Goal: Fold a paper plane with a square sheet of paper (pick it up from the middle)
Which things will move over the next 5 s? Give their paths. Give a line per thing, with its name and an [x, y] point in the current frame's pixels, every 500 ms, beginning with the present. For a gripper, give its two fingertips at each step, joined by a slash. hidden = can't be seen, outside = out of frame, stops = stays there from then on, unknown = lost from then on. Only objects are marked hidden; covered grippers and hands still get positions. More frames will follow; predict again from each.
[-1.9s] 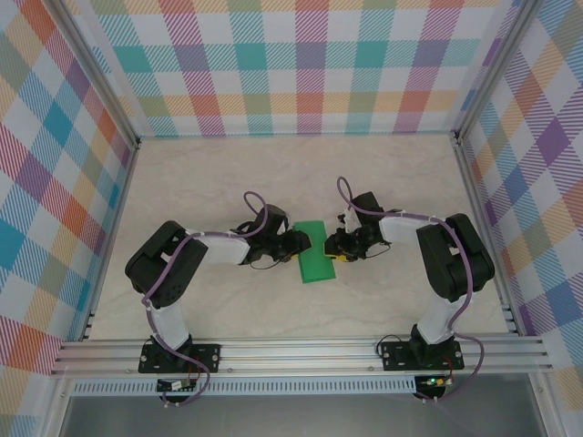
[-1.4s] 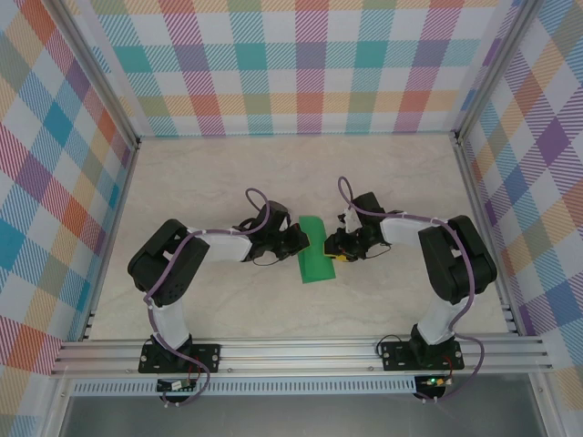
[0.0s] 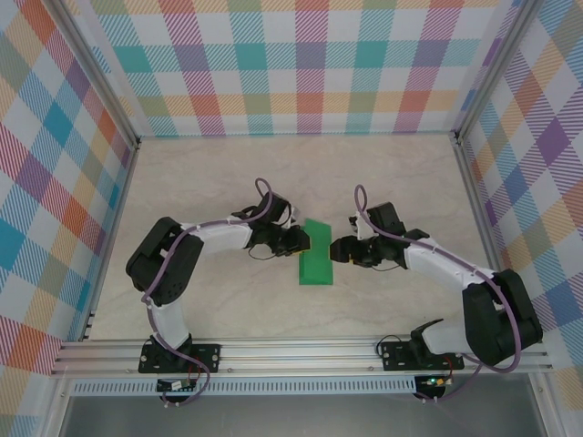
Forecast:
robot's left gripper: [306, 250]/[310, 249] [310, 253]/[316, 251] [312, 251]/[315, 250] [313, 248]/[317, 247] [313, 249]/[316, 247] [311, 248]/[316, 246] [293, 239]/[304, 234] [291, 247]/[302, 243] [297, 257]/[306, 254] [302, 254]/[308, 252] [305, 254]/[310, 252]
robot's right gripper: [329, 256]/[342, 258] [316, 277]/[333, 272] [302, 289]/[321, 275] [302, 287]/[320, 273] [307, 278]/[316, 271] [312, 273]/[314, 271] [322, 268]/[323, 267] [325, 262]/[327, 262] stops

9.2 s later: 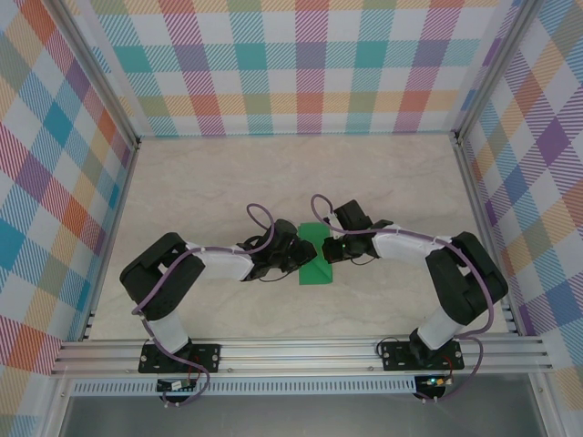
robot's right gripper: [326, 253]/[326, 253] [326, 257]/[327, 257] [326, 257]/[326, 257] [326, 257]/[327, 257] [326, 257]/[327, 257] [326, 255]/[327, 255] [326, 255]/[327, 255] [326, 255]/[329, 254] [329, 252]/[331, 252] [324, 273]/[325, 273] [325, 273]/[327, 274]

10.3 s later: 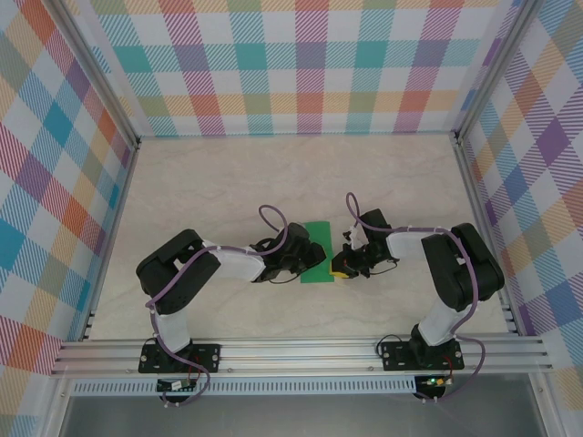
robot's left gripper: [318, 258]/[323, 255] [312, 256]/[317, 254] [310, 255]/[314, 252] [302, 249]/[307, 246] [295, 244]/[299, 241] [306, 243]/[311, 240] [311, 249]/[315, 247] stops
robot's right gripper: [330, 273]/[330, 273] [330, 273]/[330, 273] [330, 273]/[330, 273] [330, 273]/[330, 273] [330, 273]/[330, 273] [330, 273]/[330, 273] [330, 271]/[331, 271] [318, 271]/[320, 272] [323, 276]/[327, 277] [335, 276]/[342, 279] [330, 258]/[337, 262]

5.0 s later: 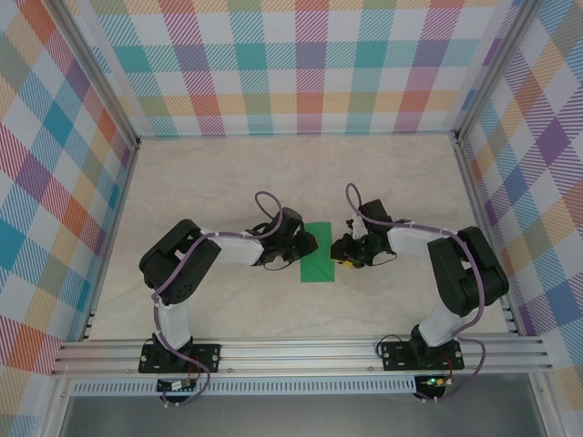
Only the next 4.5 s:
green folded paper: [317, 252] [316, 251] [315, 251] [346, 226] [344, 244] [330, 252] [313, 254] [308, 254] stops
robot's left gripper: [311, 249]/[316, 247] [310, 249]/[314, 247] [306, 243]/[312, 240] [253, 247]/[265, 241] [208, 274]/[223, 268] [203, 279]/[219, 273] [222, 277]/[238, 270] [275, 257]/[285, 254] [300, 252]/[306, 250] [295, 252]/[302, 251]
robot's right gripper: [330, 258]/[338, 261] [325, 257]/[331, 260] [326, 258]/[328, 259] [349, 237]/[351, 237] [360, 253]/[361, 253] [321, 261]/[324, 259] [287, 257]/[298, 255] [322, 241]/[335, 245] [321, 261]/[333, 265] [317, 262]/[327, 267]

